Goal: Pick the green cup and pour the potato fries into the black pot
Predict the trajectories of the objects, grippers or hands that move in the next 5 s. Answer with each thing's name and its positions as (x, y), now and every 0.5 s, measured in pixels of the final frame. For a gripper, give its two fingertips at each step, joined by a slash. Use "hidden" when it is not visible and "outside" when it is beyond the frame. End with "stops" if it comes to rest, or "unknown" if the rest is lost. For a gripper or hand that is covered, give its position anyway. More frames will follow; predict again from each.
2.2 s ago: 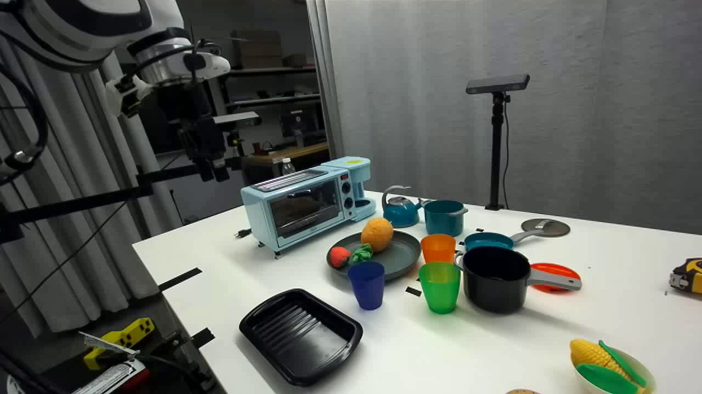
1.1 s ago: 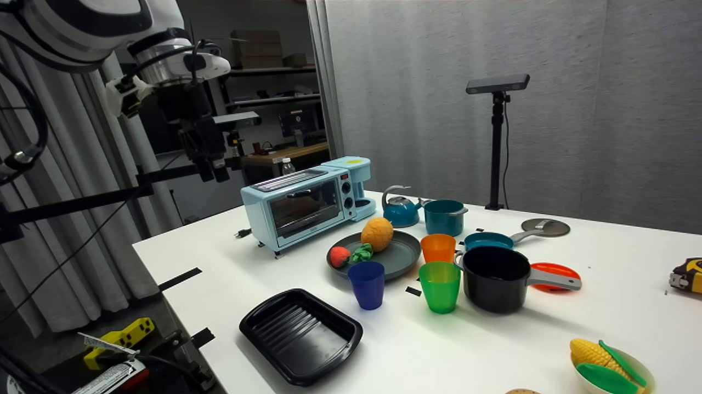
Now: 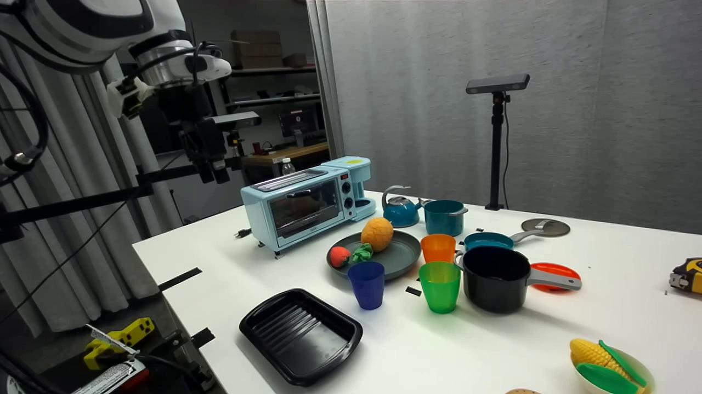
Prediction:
gripper: (224, 182)/(210, 181) (271, 221)/(250, 213) (268, 218)/(247, 211) (267, 218)/(247, 212) (293, 221)/(275, 211) (321, 225)/(302, 214) (334, 236)/(314, 223) (367, 263)/(341, 252) (398, 270)/(373, 259) (426, 275)/(398, 261) (426, 277)/(398, 263)

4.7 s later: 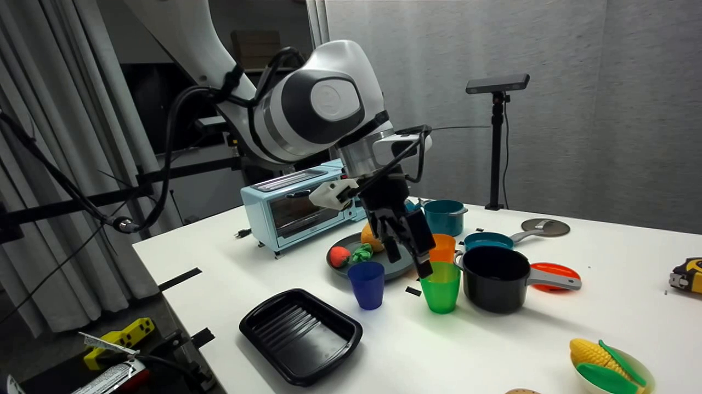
green plastic cup: (440, 288) (440, 288) (440, 288) (440, 288) (443, 287) (449, 284) (454, 277) (474, 263) (533, 242) (564, 223) (528, 224)
gripper: (425, 275)/(398, 261) (430, 280)/(401, 266) (446, 293)/(412, 280) (449, 290)/(412, 281) (459, 294)/(422, 285) (464, 292)/(433, 286) (468, 285)/(436, 279) (482, 270)/(447, 265) (541, 248)/(494, 249) (613, 213)/(554, 229) (546, 217)/(503, 234)

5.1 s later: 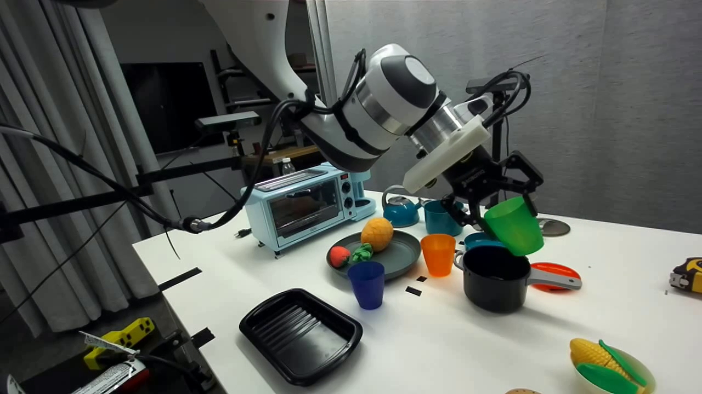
green plastic cup: (514, 225) (519, 233) (518, 238) (514, 242) (529, 232) (544, 220) (536, 223) (536, 223) (539, 215) (542, 205) (544, 195)
gripper: (538, 217)/(498, 236) (539, 220)/(500, 246) (541, 219)/(506, 250) (527, 224)/(499, 255) (541, 210)/(518, 244) (554, 195)/(536, 232) (541, 199)/(526, 235) (538, 200)/(525, 237) (535, 193)/(527, 230) (540, 181)/(534, 219) (541, 171)/(538, 208)

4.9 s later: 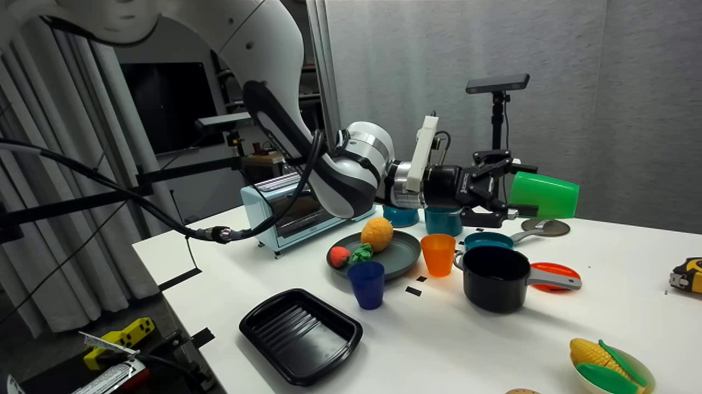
green plastic cup: (544, 196) (547, 187) (552, 174) (555, 162) (557, 151) (557, 146) (542, 154) (518, 169) (495, 184) (464, 222) (448, 246)
yellow potato fries: hidden hidden hidden (516, 196) (501, 254) (497, 279) stops
gripper: (541, 172)/(538, 208) (543, 162)/(542, 198) (546, 147)/(548, 182) (547, 137)/(551, 170) (549, 125)/(555, 157) (548, 121)/(555, 151) (549, 118)/(551, 151) (546, 117)/(529, 160) (511, 158)/(480, 195) (482, 207)/(446, 230) (464, 250)/(432, 255)

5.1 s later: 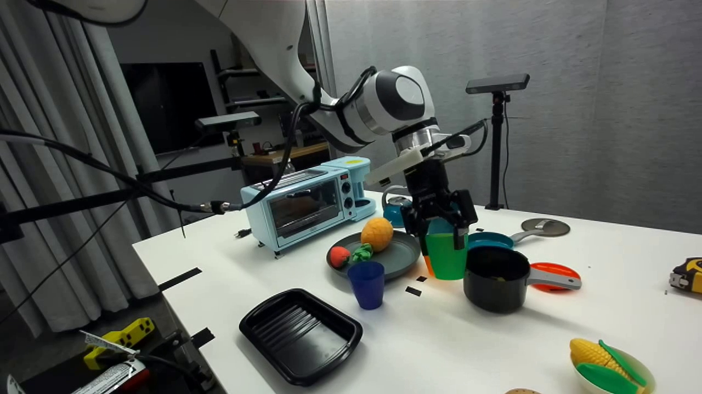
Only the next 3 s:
green plastic cup: (445, 250) (438, 251) (437, 258) (437, 267) stops
gripper: (461, 252)/(430, 255) (448, 257)/(424, 250) (446, 269)/(425, 257) (450, 274)/(423, 258) (454, 262)/(426, 248) (457, 235)/(428, 224) (449, 215)/(419, 206)

